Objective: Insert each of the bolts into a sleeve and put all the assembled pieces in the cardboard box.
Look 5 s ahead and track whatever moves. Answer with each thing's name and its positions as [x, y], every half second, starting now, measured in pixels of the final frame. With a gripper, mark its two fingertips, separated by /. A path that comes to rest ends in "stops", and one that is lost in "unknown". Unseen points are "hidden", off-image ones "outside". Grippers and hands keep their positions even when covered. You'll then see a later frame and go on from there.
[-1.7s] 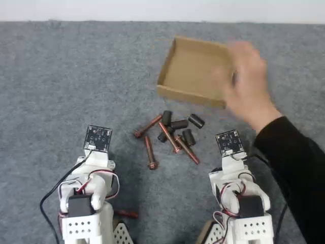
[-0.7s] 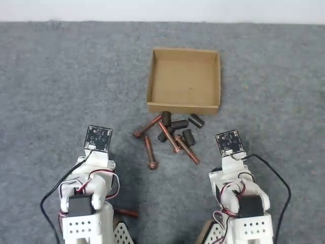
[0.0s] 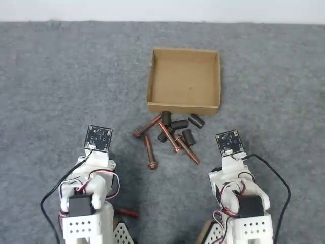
left gripper: [103, 164]/[108, 164] [102, 163]/[107, 163] [102, 162]/[107, 163] [99, 155]/[105, 155] [92, 139]/[98, 139] [85, 123]/[91, 122] [54, 136]/[59, 133] [42, 138]/[47, 135] [41, 139]/[46, 135] [38, 141]/[43, 137] [31, 140]/[36, 135]
right gripper: [217, 170]/[222, 169] [217, 170]/[222, 169] [217, 170]/[222, 169] [218, 168]/[223, 167] [220, 164]/[225, 163] [222, 161]/[227, 160] [208, 152]/[213, 150] [203, 145]/[208, 143] [168, 172]/[172, 167] [138, 198]/[141, 190] [134, 215]/[135, 204]

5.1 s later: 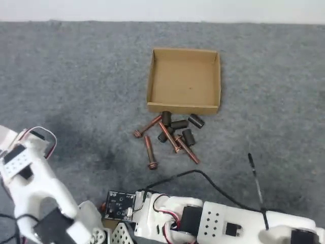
copper bolt: [119, 210] hidden hidden hidden [119, 210] [119, 210] hidden hidden [133, 175] [134, 162] [135, 156]
right gripper: [133, 219]/[135, 207] [129, 217]/[130, 205] [126, 216]/[127, 205] [125, 214]/[127, 206] [118, 207]/[120, 196] [116, 210]/[119, 199] [113, 211]/[115, 204] [109, 207]/[111, 202] [123, 181]/[126, 176] [128, 161]/[132, 156] [152, 145]/[160, 139]

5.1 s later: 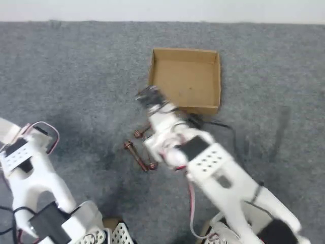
left gripper: [36, 137]/[41, 132] [47, 136]/[52, 132] [58, 136]/[63, 132] [64, 136]/[70, 132] [63, 136]/[70, 131] [61, 136]/[69, 131] stops
right gripper: [158, 142]/[167, 136] [171, 136]/[181, 130] [183, 130]/[194, 125] [191, 126]/[202, 120] [192, 123]/[201, 119] [201, 124]/[209, 121] [223, 128]/[232, 126] [235, 135]/[243, 134] [235, 139]/[244, 138] [234, 140]/[243, 139] [233, 141]/[241, 140]

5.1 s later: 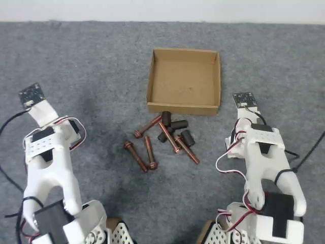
copper bolt: [136, 156] [136, 156] [136, 156] [136, 157] [134, 162] [134, 167] [134, 167] [125, 156] hidden hidden hidden
left gripper: [59, 136]/[70, 130] [87, 142]/[99, 139] [115, 148]/[129, 148] [122, 154]/[135, 154] [127, 153]/[135, 154] [121, 151]/[134, 153] [128, 161]/[135, 161] [122, 150]/[128, 150] [105, 141]/[111, 141] stops
right gripper: [233, 141]/[241, 140] [233, 141]/[241, 140] [233, 141]/[241, 140] [233, 141]/[241, 140] [233, 141]/[241, 140] [233, 141]/[241, 140] [233, 141]/[241, 140] [233, 141]/[241, 140] [233, 141]/[242, 139] [218, 118]/[227, 115] [205, 96]/[215, 95]

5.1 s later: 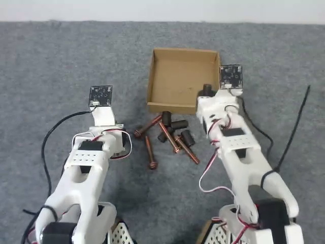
copper bolt: hidden hidden hidden [162, 71] [171, 75] [185, 80] [185, 85] [186, 91] [187, 102] [189, 108] [191, 113]
black sleeve: [207, 90] [197, 97] [193, 105] [189, 112] hidden hidden hidden hidden hidden hidden hidden
left gripper: [105, 140]/[111, 140] [105, 140]/[111, 140] [127, 109]/[134, 110] [150, 78]/[156, 79] [167, 69]/[174, 70] [181, 75]/[189, 77] [182, 79]/[190, 81] [183, 86]/[190, 88] [184, 96]/[192, 98] [177, 95]/[187, 97] [164, 89]/[179, 91]
right gripper: [202, 92]/[212, 91] [191, 98]/[202, 98] [188, 106]/[198, 104] [185, 113]/[194, 111] [183, 116]/[193, 114] [183, 116]/[193, 114] [183, 116]/[193, 114] [184, 117]/[193, 115] [184, 117]/[194, 115] [186, 117]/[196, 115] [187, 117]/[197, 114]

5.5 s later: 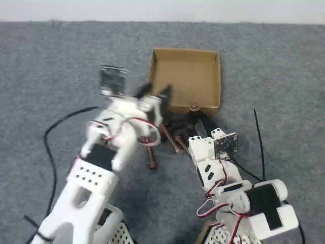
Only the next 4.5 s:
copper bolt: [192, 117] [196, 118] [217, 92] [217, 55] [214, 57] [213, 73] hidden hidden hidden [212, 93]
black sleeve: [193, 116] [197, 117] [218, 89] [217, 52] hidden hidden hidden hidden hidden [212, 86]
left gripper: [151, 83]/[170, 85] [120, 121]/[139, 119] [116, 118]/[135, 116] stops
right gripper: [189, 116]/[199, 113] [192, 116]/[203, 113] [213, 87]/[224, 86] [211, 52]/[223, 52] [210, 52]/[220, 51] [208, 67]/[218, 66] [203, 84]/[213, 81] [194, 97]/[205, 93] [186, 111]/[198, 107] [182, 128]/[193, 123]

